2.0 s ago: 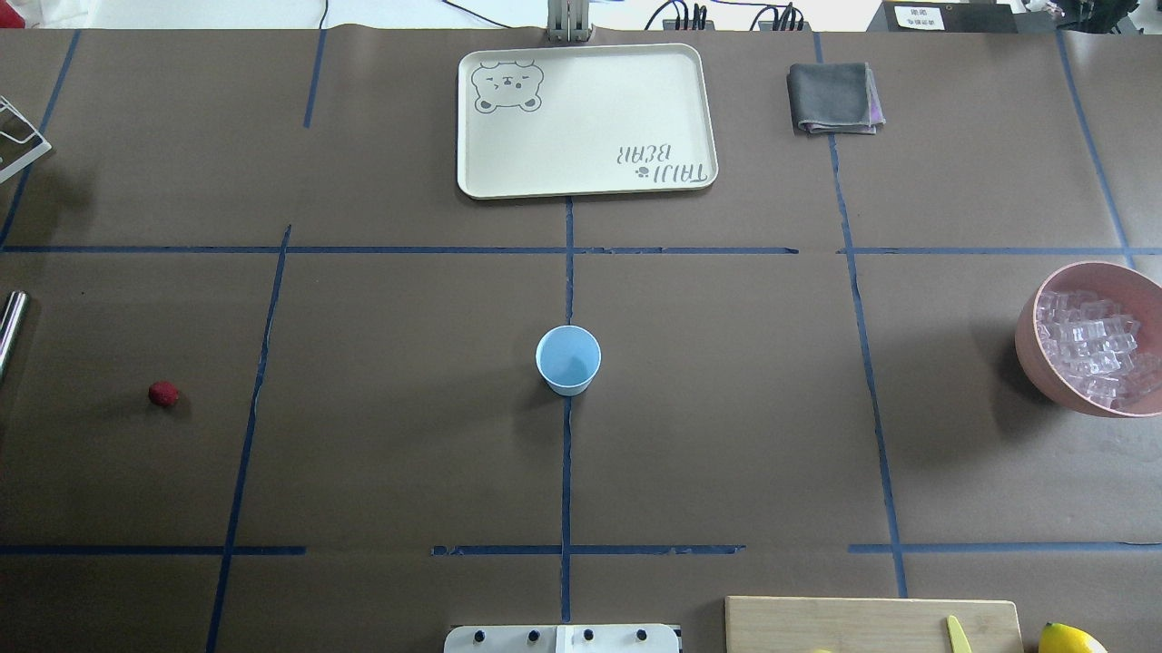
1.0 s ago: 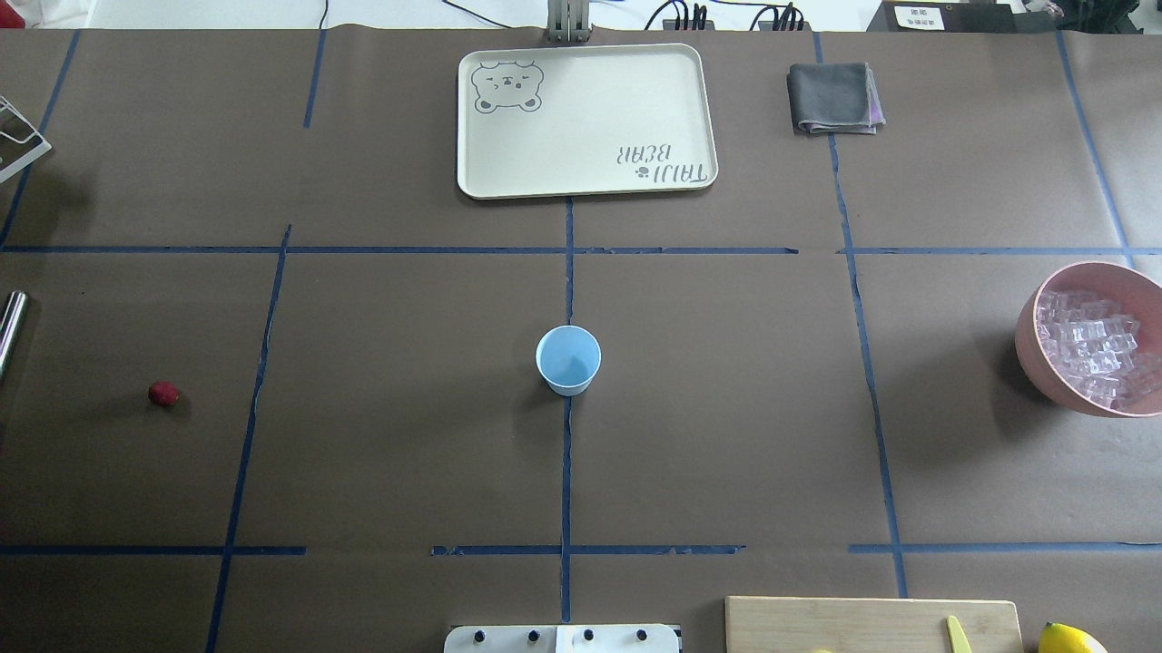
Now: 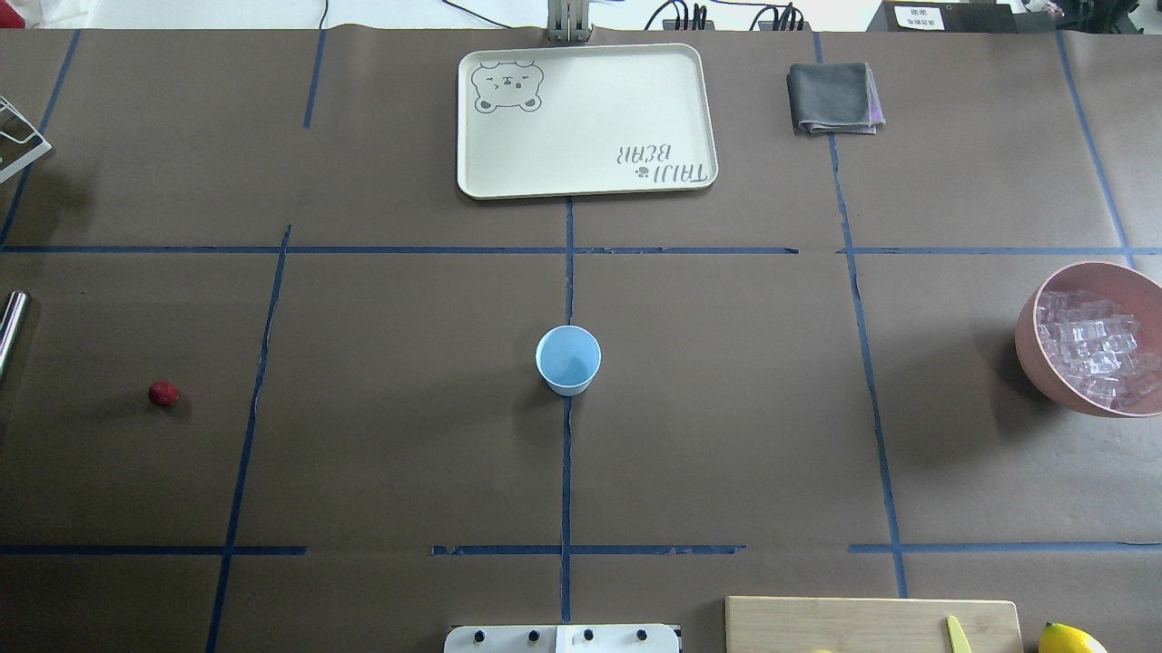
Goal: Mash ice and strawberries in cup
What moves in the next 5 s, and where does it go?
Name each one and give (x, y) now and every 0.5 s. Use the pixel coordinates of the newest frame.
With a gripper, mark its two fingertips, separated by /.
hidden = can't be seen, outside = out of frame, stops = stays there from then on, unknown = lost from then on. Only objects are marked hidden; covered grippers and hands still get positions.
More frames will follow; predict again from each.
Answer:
clear ice cube: (1100, 365) (1100, 365) (1100, 365) (1100, 365) (1097, 364) (1090, 362) (1015, 347) (805, 343) (634, 334) (588, 335) (581, 358)
robot's right gripper: outside (1097, 337)/outside (1072, 354)/(1141, 366) (1071, 360)/(1135, 371) (1078, 364)/(1124, 371) (1081, 359)/(1100, 361) (1007, 346)/(1025, 350) (787, 338)/(804, 346) (610, 328)/(627, 338) (568, 335)/(585, 345) (556, 330)/(593, 352)

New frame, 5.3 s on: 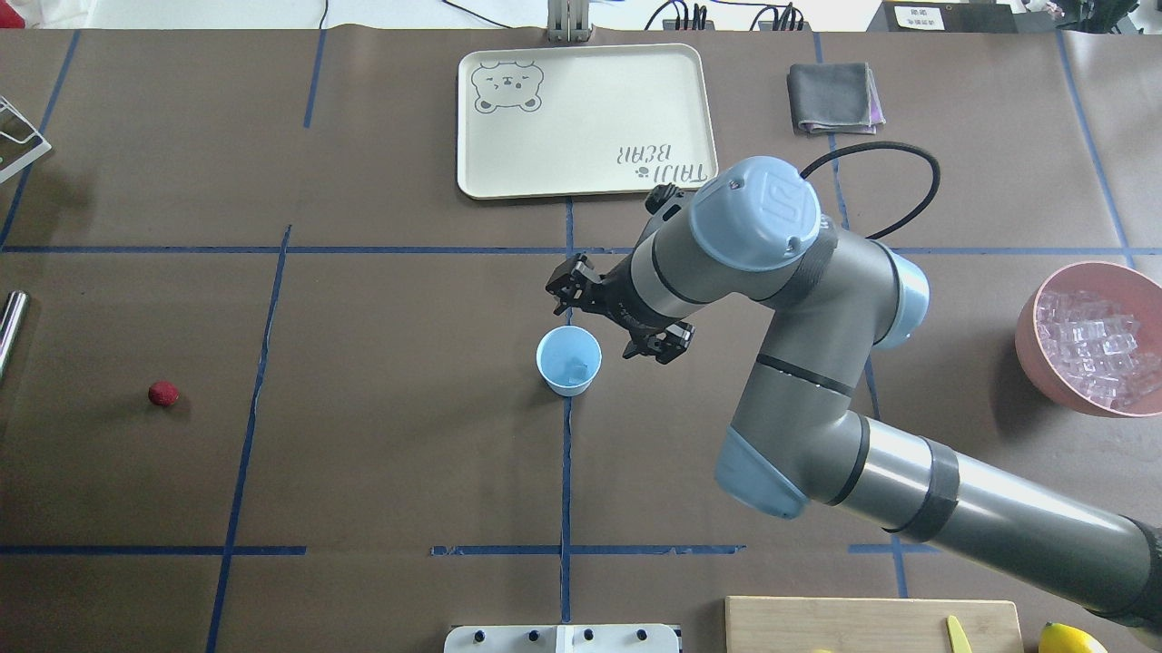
robot's right gripper: (571, 308)/(631, 346) (772, 254)/(838, 290) (975, 264)/(1042, 281) (1080, 296)/(1151, 299) (1105, 300)/outside (1106, 293)/outside (1101, 294)/outside (1102, 288)/(1155, 338) (1106, 288)/(1151, 340) stops

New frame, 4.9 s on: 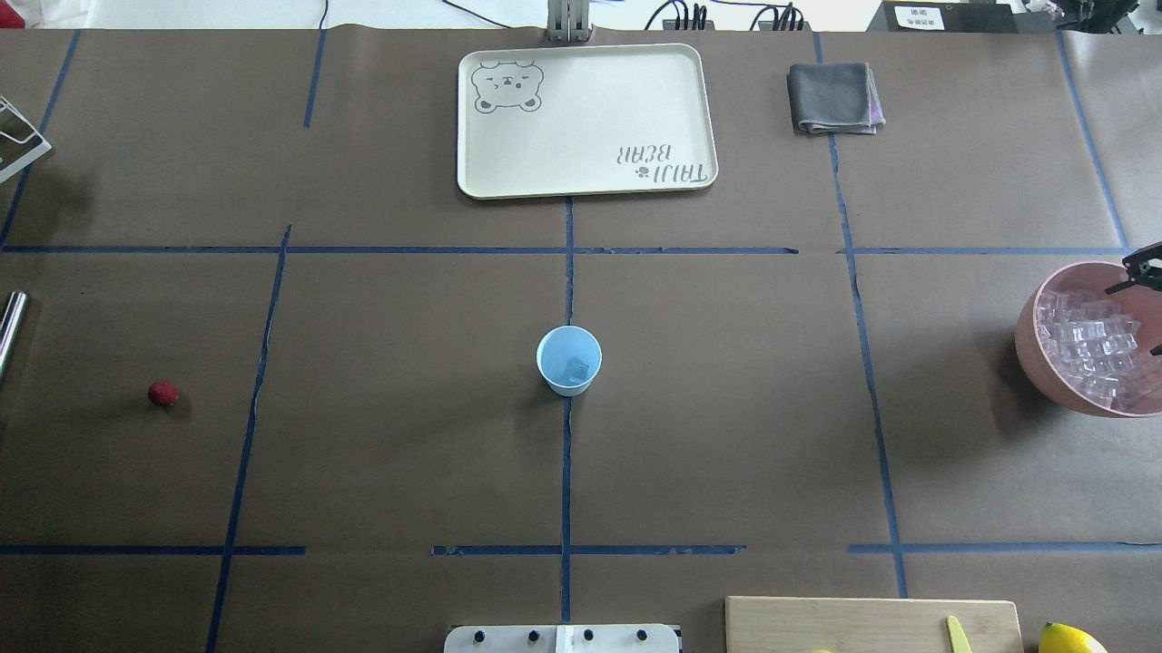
clear ice cube: (1120, 343) (1120, 343) (1120, 343) (1124, 347) (1139, 353) (1124, 325) (968, 322) (782, 356) (613, 370) (578, 361) (567, 364)
robot's right gripper: (1112, 292)/(1154, 347) (1102, 303)/(1145, 357) (1107, 320)/(1135, 356) (1117, 335)/(1128, 350) (1136, 346)/(1148, 361) (1117, 315)/(1129, 331) (977, 298)/(989, 314) (742, 346)/(755, 361) (599, 359)/(613, 372) (574, 350)/(587, 362) (565, 340)/(584, 359)

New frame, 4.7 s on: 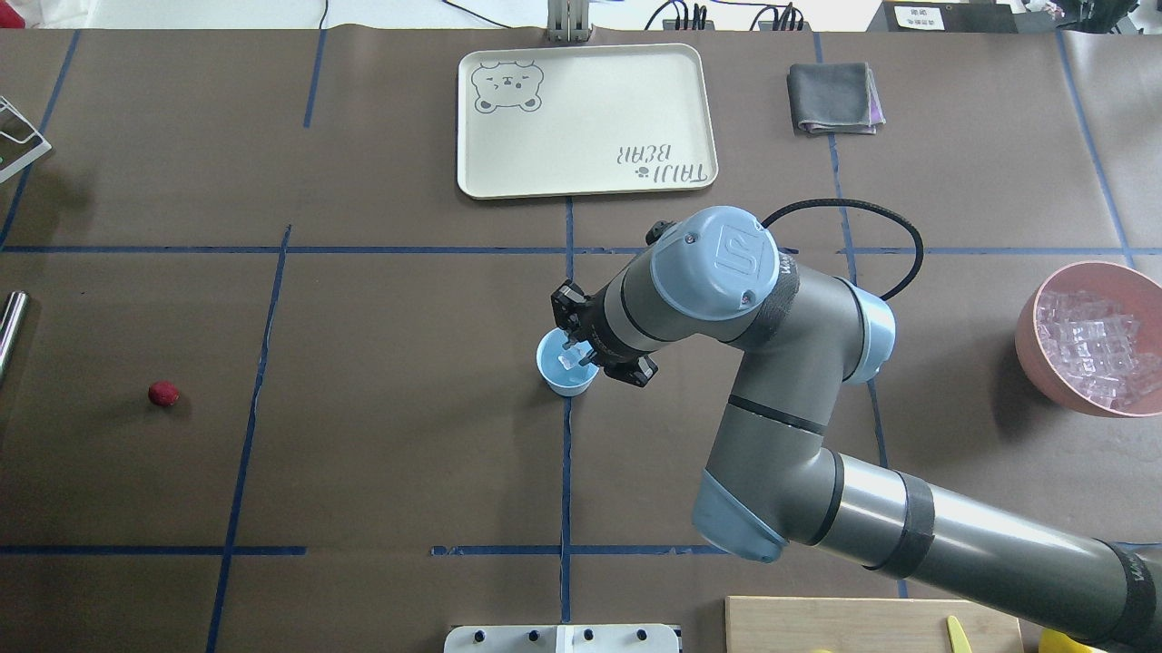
clear ice cube: (574, 355) (561, 372) stops
clear ice cube: (1077, 348) (1077, 348) hidden hidden hidden (1077, 348) (1077, 348) (1075, 347) (1081, 340) (1074, 325) (962, 297)
robot's right gripper: (570, 345)/(582, 358) (559, 324)/(598, 364) (672, 284)/(734, 328) (876, 283)/(946, 296) (1049, 303)/(1114, 289) (1088, 331)/(1147, 307) (1076, 348)/(1131, 320) (1073, 352)/(1121, 328) (1076, 346)/(1106, 331) (1076, 333)/(1091, 325) (990, 299)/(1007, 296)

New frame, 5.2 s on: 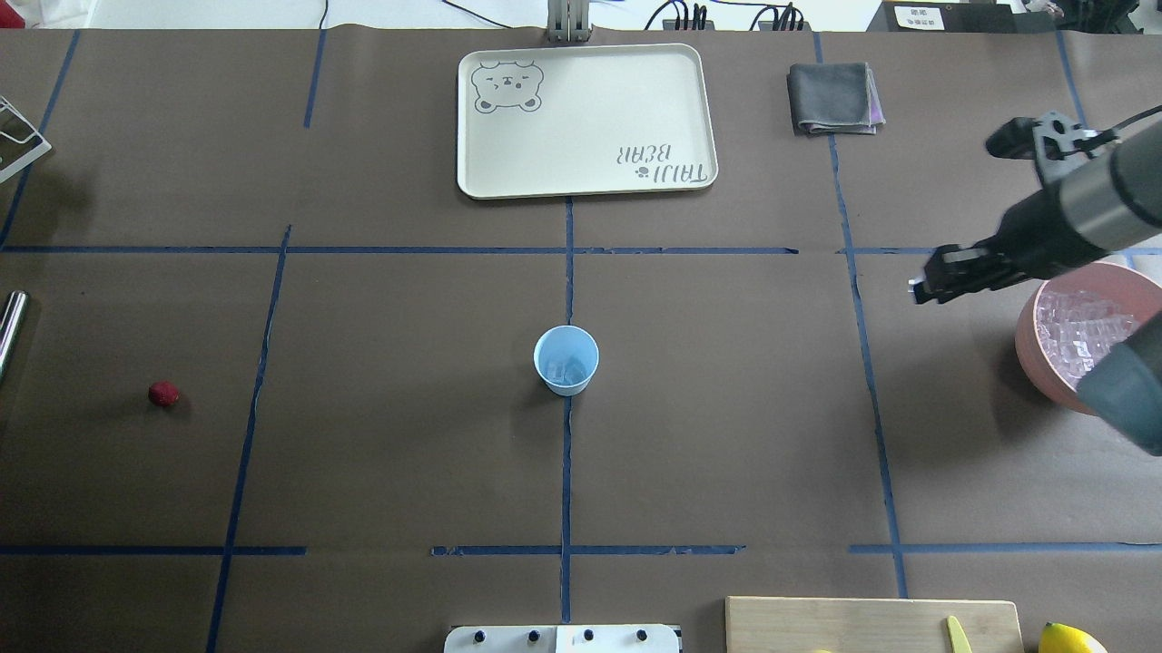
clear ice cube: (917, 287) (788, 309) (659, 332) (557, 351) (561, 357) (566, 362) stops
robot's left gripper: outside outside outside outside outside outside (35, 354)/(103, 358) (97, 385)/(167, 385) (130, 397)/(198, 397) stops
robot's right gripper: (917, 297)/(934, 296) (676, 321)/(694, 326) (583, 351)/(602, 356) (564, 357)/(583, 362) (547, 347)/(595, 360) (626, 264)/(696, 293) (832, 220)/(900, 247) (966, 244)/(1035, 256) (982, 251)/(1051, 261) stops

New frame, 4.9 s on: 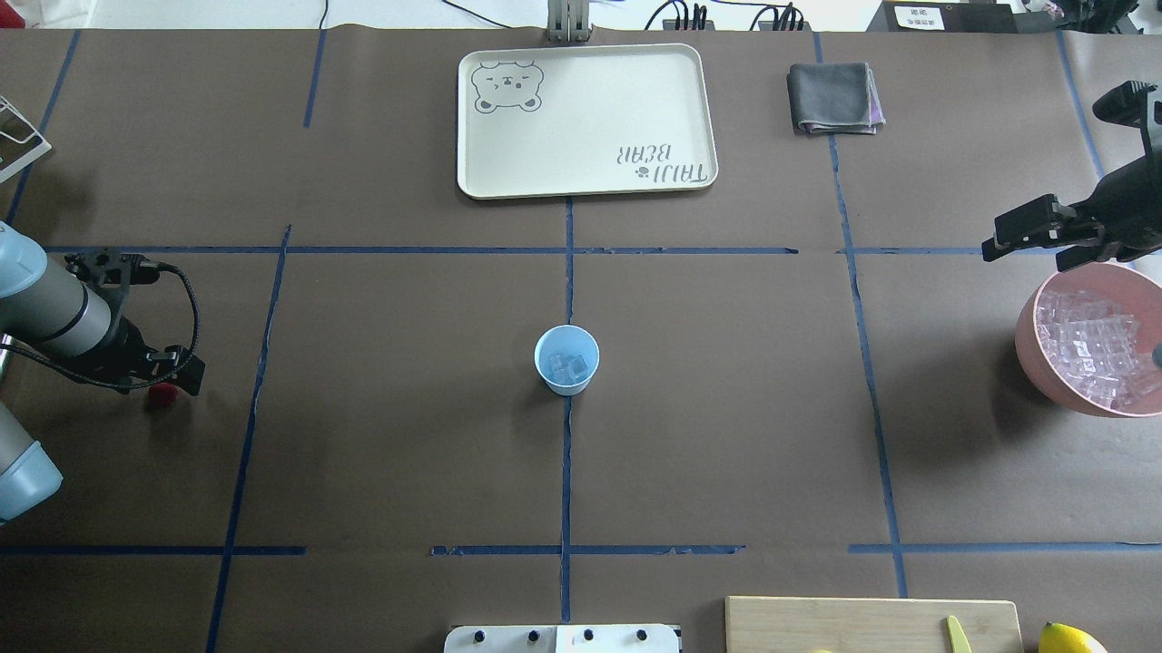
red strawberry: (163, 394) (165, 394) (180, 385) (273, 352) (464, 304) (556, 309) (557, 339) (566, 367) stops
robot's left gripper: (135, 392)/(202, 393) (159, 395)/(189, 395) (179, 385)/(203, 385) (263, 354)/(287, 350) (457, 307)/(480, 296) (556, 315)/(579, 305) (548, 344)/(570, 335) (538, 351)/(584, 332) (465, 324)/(531, 295) (202, 289)/(263, 285) outside/(55, 298)
robot's right gripper: (985, 254)/(1054, 263) (985, 254)/(1054, 263) (987, 255)/(1057, 264) (1001, 253)/(1070, 263) (1030, 262)/(1100, 268) (1038, 262)/(1108, 267) (1040, 258)/(1110, 264) (1042, 257)/(1112, 263) (1046, 259)/(1117, 265) (1091, 267)/(1160, 267) (1112, 272)/outside

